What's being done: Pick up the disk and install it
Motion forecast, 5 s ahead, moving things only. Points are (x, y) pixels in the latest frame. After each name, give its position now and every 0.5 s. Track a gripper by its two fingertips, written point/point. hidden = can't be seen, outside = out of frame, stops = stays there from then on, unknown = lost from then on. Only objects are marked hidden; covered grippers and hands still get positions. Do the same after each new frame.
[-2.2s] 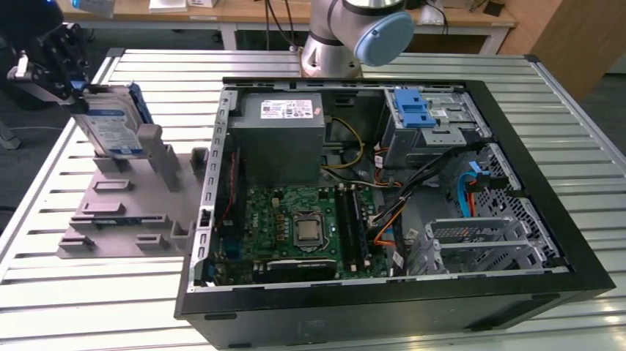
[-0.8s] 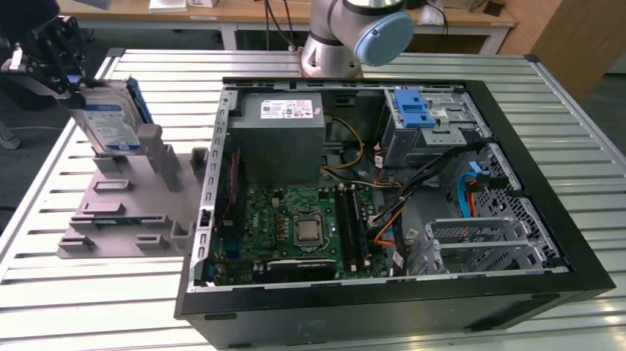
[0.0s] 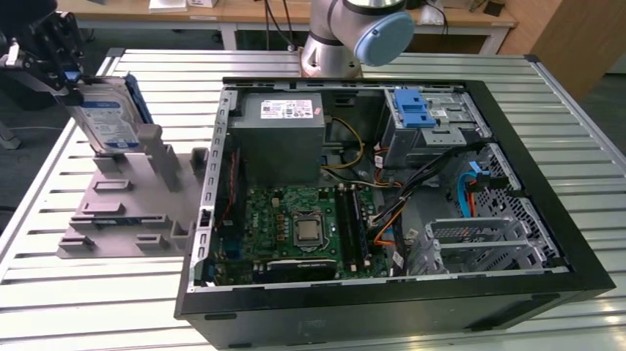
hard disk in blue caddy: (111, 114) (109, 112) (109, 111) (108, 109) (107, 107) (105, 106) (105, 104) (104, 103) (103, 102) stops
gripper: (85, 92)/(77, 103) (83, 90)/(76, 101) (82, 87)/(74, 99) (81, 86)/(73, 97) (80, 84)/(72, 95) (79, 82)/(71, 94) (78, 80)/(70, 92) (77, 79)/(68, 90) (75, 77)/(67, 88) stops

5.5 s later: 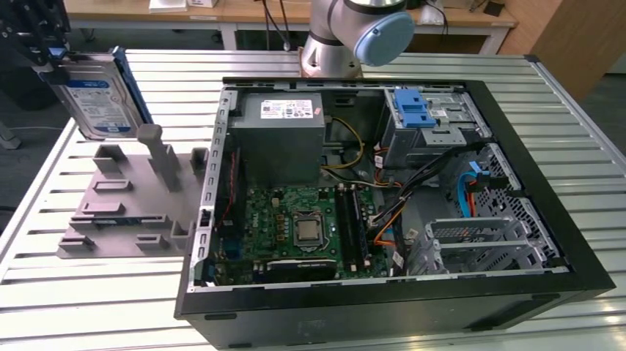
hard disk in blue caddy: (101, 96) (100, 94) (99, 92) (97, 90) (96, 88) (95, 86) (94, 85) (93, 83) (92, 81) (90, 78) (88, 76)
gripper: (72, 71)/(63, 82) (71, 69)/(62, 80) (70, 67)/(61, 78) (68, 65)/(60, 76) (67, 63)/(58, 74) (66, 61)/(57, 72) (64, 58)/(55, 70) (63, 56)/(54, 67) (61, 53)/(52, 65) (60, 51)/(50, 62) (58, 49)/(49, 60)

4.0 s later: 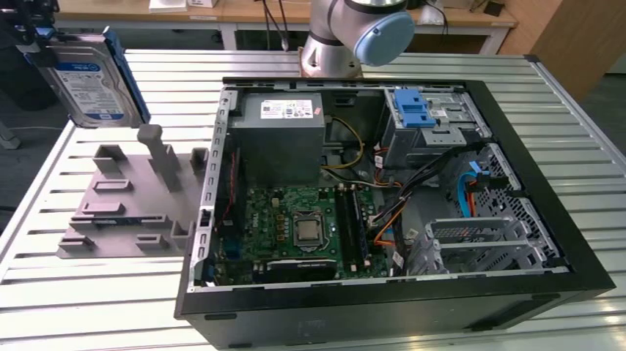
hard disk in blue caddy: (92, 81) (90, 78) (88, 76) (87, 74) (86, 72) (85, 70) (83, 68) (82, 67) (80, 64) stops
gripper: (61, 53)/(52, 65) (60, 51)/(50, 62) (58, 49)/(49, 60) (57, 46)/(47, 58) (56, 44)/(46, 55) (54, 42)/(44, 53) (53, 39)/(43, 50) (51, 37)/(41, 48) (50, 35)/(40, 46) (48, 32)/(38, 43) (47, 30)/(36, 41)

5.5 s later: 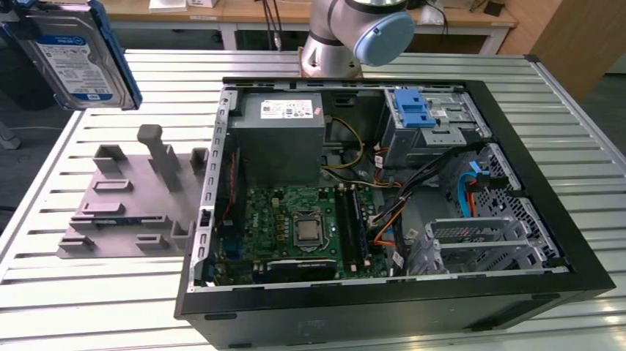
hard disk in blue caddy: (76, 58) (75, 55) (73, 53) (72, 50) (71, 50) (72, 49) (73, 48) (70, 43) (67, 37) (65, 34) (63, 30)
gripper: (45, 27)/(34, 38) (43, 24)/(32, 35) (41, 20)/(30, 31) (39, 17)/(28, 28) (39, 16)/(28, 27) (41, 16)/(30, 27) (41, 14)/(29, 25) (36, 7)/(25, 18) outside/(20, 11) outside/(17, 6) outside/(14, 1)

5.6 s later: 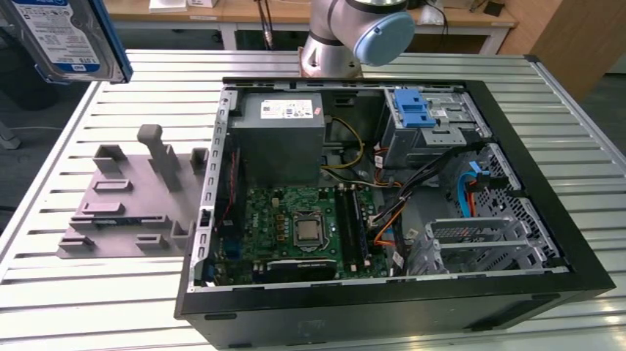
hard disk in blue caddy: (61, 26) (59, 23) (58, 20) (57, 17) (55, 14) (54, 12) (53, 9) (51, 6) (50, 3) stops

